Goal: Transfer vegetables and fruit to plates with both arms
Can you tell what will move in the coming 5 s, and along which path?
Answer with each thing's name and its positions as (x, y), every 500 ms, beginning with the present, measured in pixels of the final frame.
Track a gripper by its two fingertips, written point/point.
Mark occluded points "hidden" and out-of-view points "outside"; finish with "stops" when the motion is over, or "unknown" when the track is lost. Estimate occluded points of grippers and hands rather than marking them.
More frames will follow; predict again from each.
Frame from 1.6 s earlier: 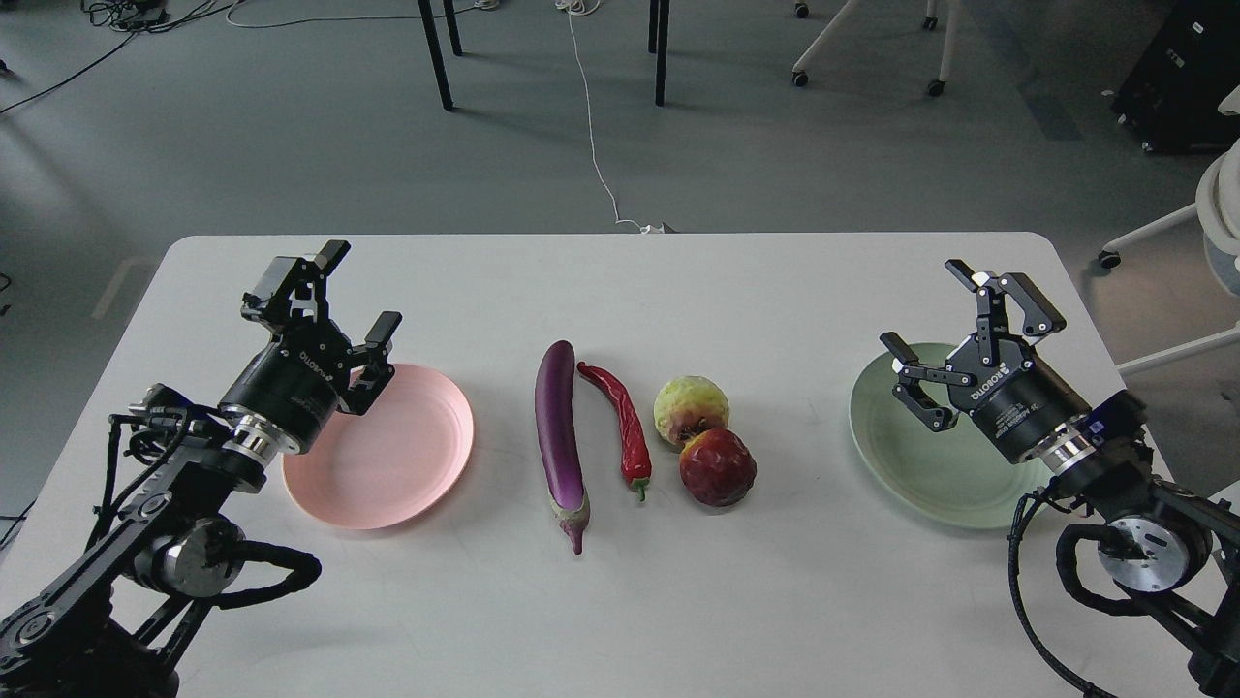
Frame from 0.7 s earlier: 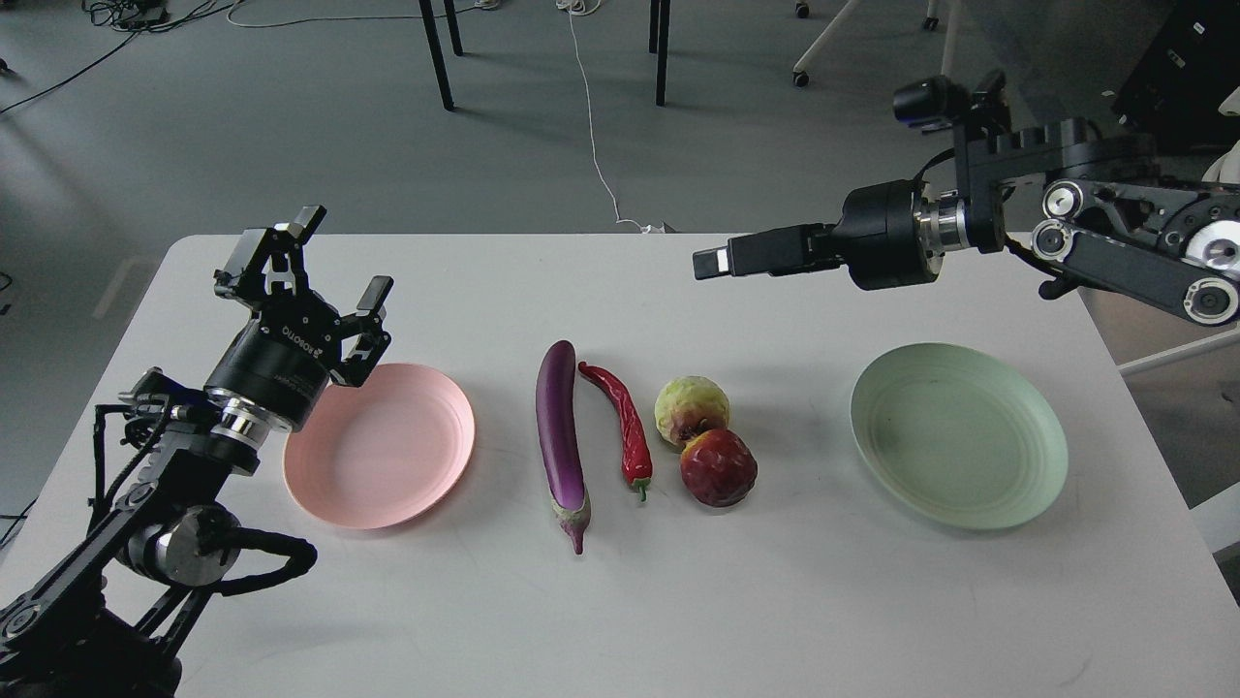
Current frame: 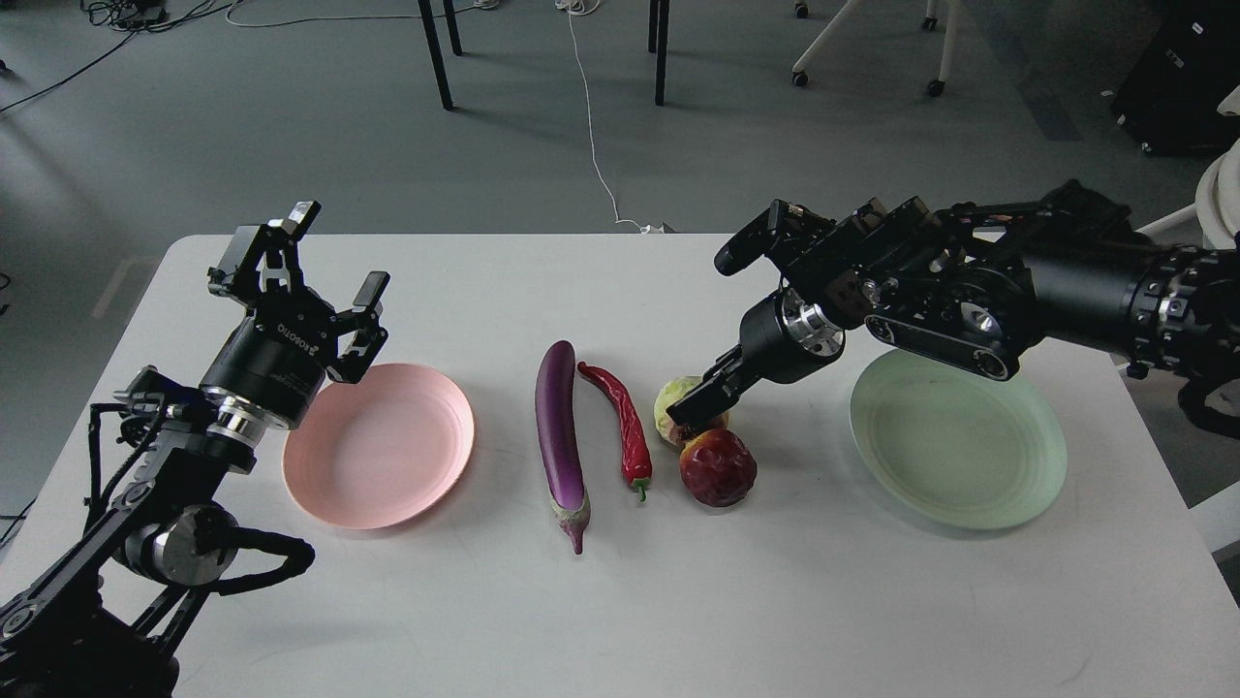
yellow-green peach: (692, 411) (684, 414) (677, 411) (710, 368) (843, 299) (948, 362) (966, 381) (939, 376) (944, 374) (944, 374) hidden
robot's left gripper: (319, 207)/(387, 272) (311, 195)/(384, 260) stops
robot's right gripper: (676, 417)/(722, 373) (669, 431)/(716, 390) (666, 430)/(699, 401) (666, 369)/(693, 347) (856, 297)/(887, 281) (939, 379)/(974, 362) (948, 385)/(1007, 359) (803, 332)/(850, 287) (705, 469)/(736, 408) (694, 492)/(724, 432) (701, 481)/(719, 447)

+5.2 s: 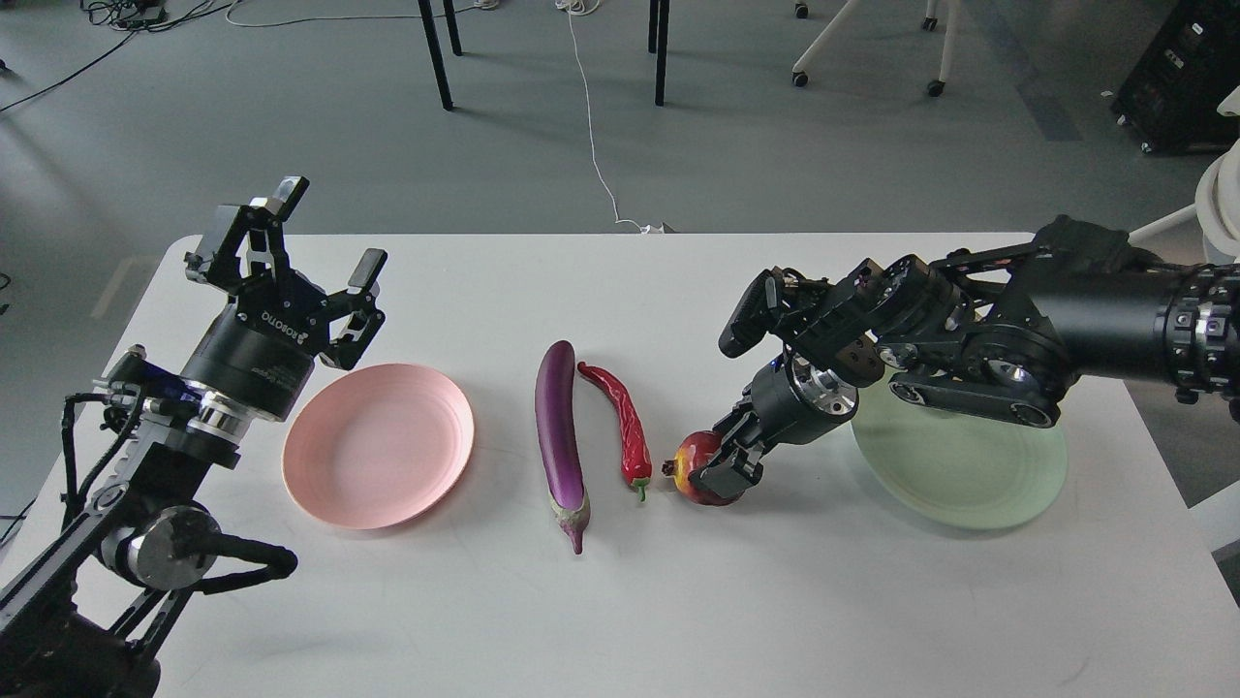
dark red pomegranate: (709, 469) (828, 411) (917, 422) (975, 467) (1015, 462) (1030, 448) stops
purple eggplant: (560, 442) (560, 442) (560, 442) (560, 442) (560, 442) (560, 442) (560, 442) (560, 442) (563, 443) (543, 442) (476, 443)
robot's left gripper: (307, 184)/(385, 251) (301, 180)/(380, 247) (310, 181)/(389, 248) (304, 177)/(383, 245) (302, 174)/(373, 246) (496, 276)/(481, 319) (564, 379)/(506, 359) (582, 383)/(519, 370) (598, 409)/(535, 396) (567, 412)/(552, 410) (561, 386)/(547, 389)
robot's right gripper: (702, 479)/(717, 449) (800, 394)/(820, 366) (946, 440)/(968, 411) (920, 426)/(963, 374) (863, 161)/(859, 237) (1020, 163)/(945, 234) (1043, 172)/(964, 241) (1051, 164)/(971, 233) stops

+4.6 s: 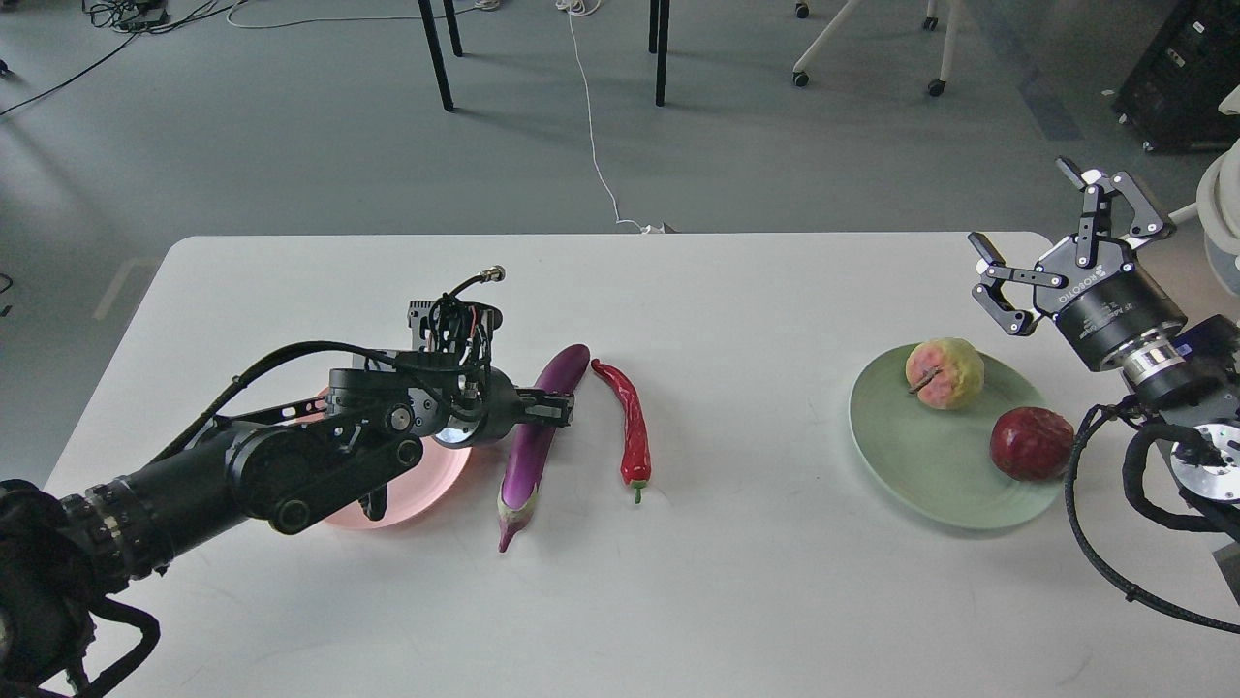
purple eggplant: (537, 442) (460, 443) (382, 443) (331, 446) (334, 455) (337, 464) stops
robot's left gripper: (560, 413)/(546, 411) (546, 361)/(532, 365) (379, 373)/(363, 374) (380, 405)/(315, 409) (388, 345)/(320, 353) (603, 346)/(538, 345) (685, 403)/(617, 398) (651, 410)/(583, 397) (676, 421)/(607, 401) (655, 427)/(619, 416) (647, 420)/(642, 418)

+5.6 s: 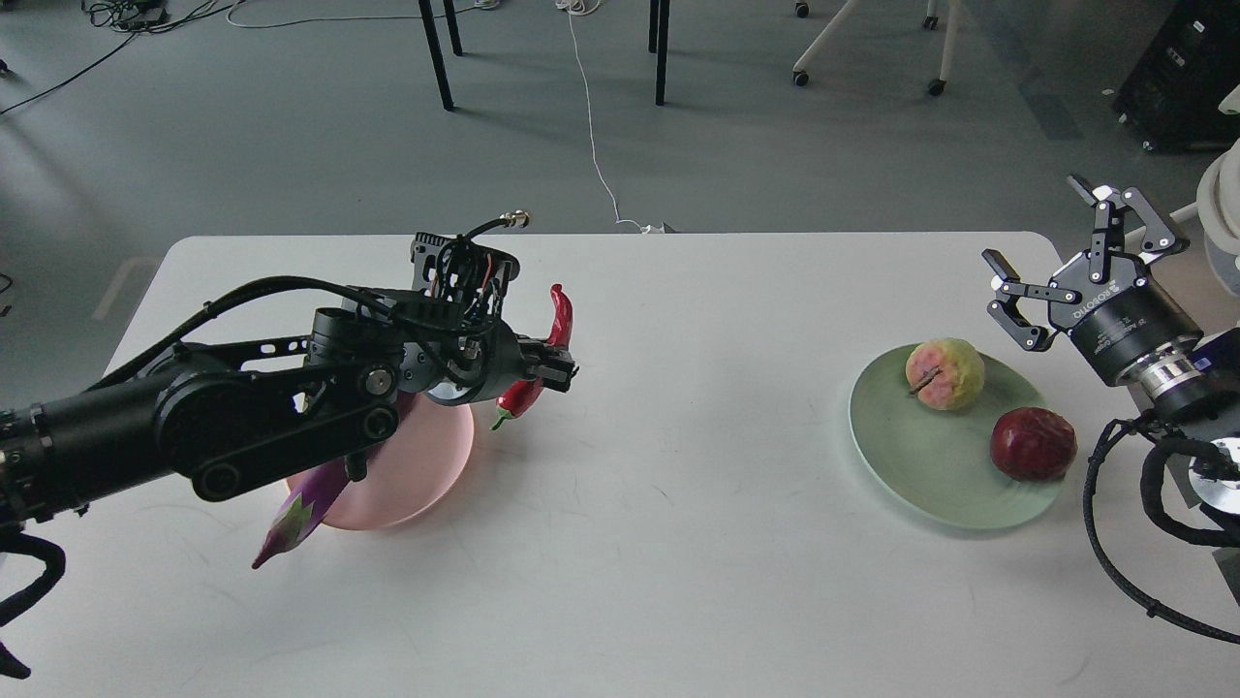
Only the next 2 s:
red chili pepper: (542, 359) (446, 415) (405, 442) (412, 449) (417, 454)
robot's left gripper: (554, 362)/(547, 360) (463, 413)/(455, 412) (429, 436)/(412, 436) (456, 420)/(392, 422) (521, 162)/(504, 232)
robot's right gripper: (1070, 179)/(992, 247) (1064, 181)/(986, 249) (1065, 180)/(987, 249) (1067, 179)/(988, 247) (1069, 146)/(987, 217)

